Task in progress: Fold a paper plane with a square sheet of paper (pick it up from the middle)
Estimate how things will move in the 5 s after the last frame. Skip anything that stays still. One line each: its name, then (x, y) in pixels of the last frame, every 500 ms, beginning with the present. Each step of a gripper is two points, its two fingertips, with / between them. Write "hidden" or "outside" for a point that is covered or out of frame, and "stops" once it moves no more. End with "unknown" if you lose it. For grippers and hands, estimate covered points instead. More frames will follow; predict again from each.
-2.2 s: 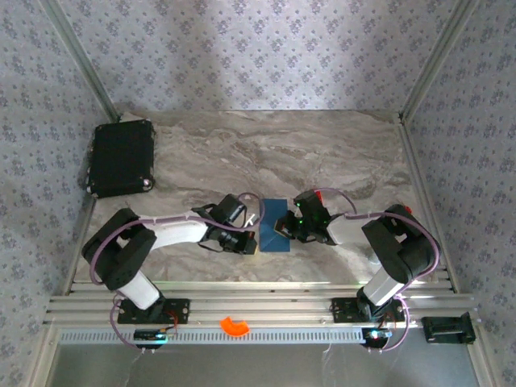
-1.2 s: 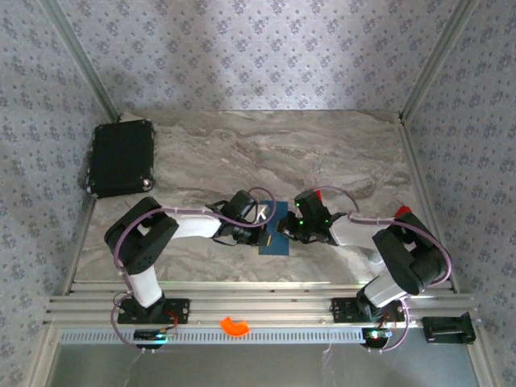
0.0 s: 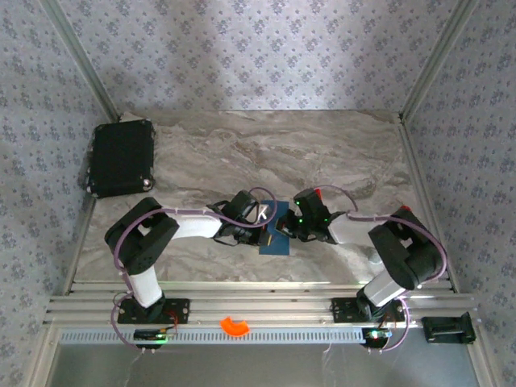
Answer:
robot's left gripper: (267, 242)/(268, 242) (268, 242)/(268, 242) (277, 237)/(277, 237) (269, 247)/(269, 247) (257, 255)/(257, 255) (267, 240)/(267, 240) (266, 245)/(266, 245) stops
robot's right gripper: (278, 227)/(278, 227) (280, 229)/(280, 229) (280, 229)/(280, 229) (280, 229)/(280, 229) (280, 229)/(280, 229) (280, 229)/(280, 229) (283, 228)/(283, 228) (274, 238)/(274, 238) (278, 234)/(278, 234) (275, 237)/(275, 237) (288, 224)/(288, 224)

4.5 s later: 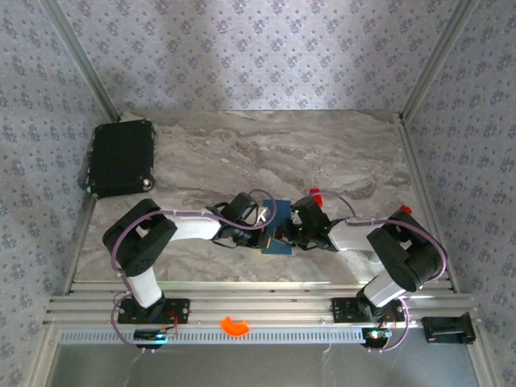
robot's left gripper: (266, 245)/(266, 245) (267, 245)/(267, 245) (267, 244)/(267, 244) (267, 244)/(267, 244) (265, 242)/(266, 242) (276, 237)/(277, 237) (265, 245)/(266, 245) (268, 238)/(272, 238) (262, 237)/(262, 237) (261, 245)/(261, 245) (262, 245)/(262, 245)
robot's right gripper: (276, 236)/(276, 236) (287, 224)/(287, 224) (286, 228)/(286, 228) (285, 225)/(285, 225) (283, 227)/(283, 227) (283, 227)/(283, 227) (283, 228)/(283, 228) (280, 221)/(283, 223) (280, 225)/(280, 225) (275, 227)/(276, 227) (275, 227)/(276, 228)

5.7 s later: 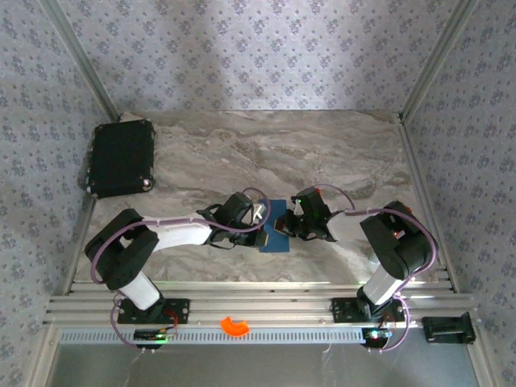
robot's left gripper: (265, 240)/(265, 240) (262, 249)/(262, 249) (261, 247)/(261, 247) (260, 249)/(260, 249) (263, 233)/(263, 233) (266, 233)/(266, 233) (268, 233)/(268, 233) (268, 233)/(268, 233) (269, 233)/(269, 233) (266, 235)/(269, 235) (211, 214)/(220, 211)
robot's right gripper: (276, 227)/(277, 227) (277, 227)/(277, 227) (277, 227)/(277, 227) (277, 227)/(277, 227) (281, 218)/(286, 221) (283, 236)/(291, 240) (280, 240)/(288, 244) (281, 226)/(289, 232) (283, 224)/(286, 226) (284, 223)/(284, 223) (267, 206)/(268, 206)

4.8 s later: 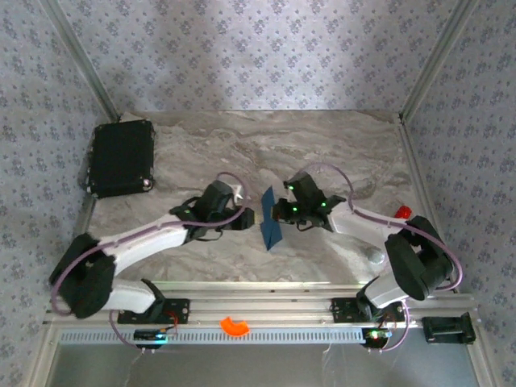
blue paper sheet: (271, 218) (279, 214) (268, 221) (254, 227) (254, 226) (254, 224) stops
robot's left gripper: (246, 217)/(253, 217) (187, 225)/(195, 219) (172, 230)/(180, 222) (182, 231)/(190, 224) (212, 229)/(219, 224) (227, 233)/(236, 228) (239, 233)/(247, 229) (242, 233)/(248, 229) (245, 230)/(248, 228) (244, 230)/(246, 229) (243, 231)/(243, 231)
robot's right gripper: (274, 214)/(274, 214) (277, 206)/(277, 206) (262, 217)/(263, 217) (244, 221)/(253, 220) (267, 228)/(268, 228) (269, 233)/(269, 233) stops

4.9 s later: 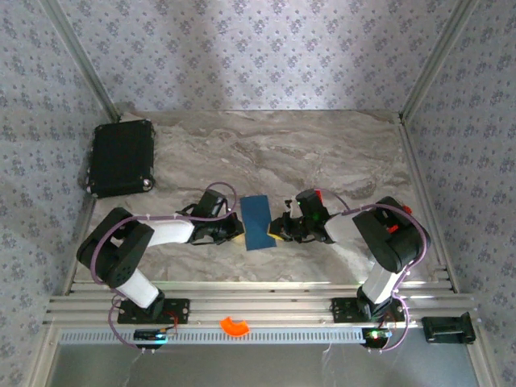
robot's right gripper: (269, 232)/(270, 233) (270, 232)/(271, 233) (270, 232)/(272, 233) (271, 232)/(272, 233) (271, 232)/(272, 233) (272, 232)/(273, 233) (269, 228)/(278, 230) (256, 250)/(265, 239) (252, 242)/(259, 232) (253, 236)/(256, 232) (253, 235)/(254, 235)

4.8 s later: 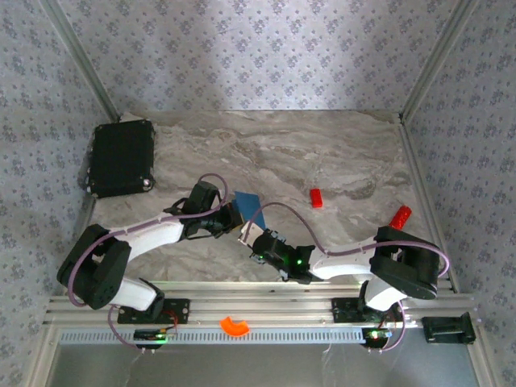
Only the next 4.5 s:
blue paper sheet: (251, 215) (250, 218) (250, 223) (249, 228) stops
robot's left gripper: (243, 222)/(243, 222) (238, 225)/(242, 222) (216, 221)/(227, 213) (224, 217)/(228, 214) (245, 210)/(245, 210) (247, 221)/(247, 221) stops
robot's right gripper: (253, 236)/(255, 233) (254, 236)/(254, 236) (252, 233)/(252, 233) (244, 244)/(244, 244) (244, 243)/(244, 243) (249, 239)/(249, 239) (254, 239)/(255, 239) stops

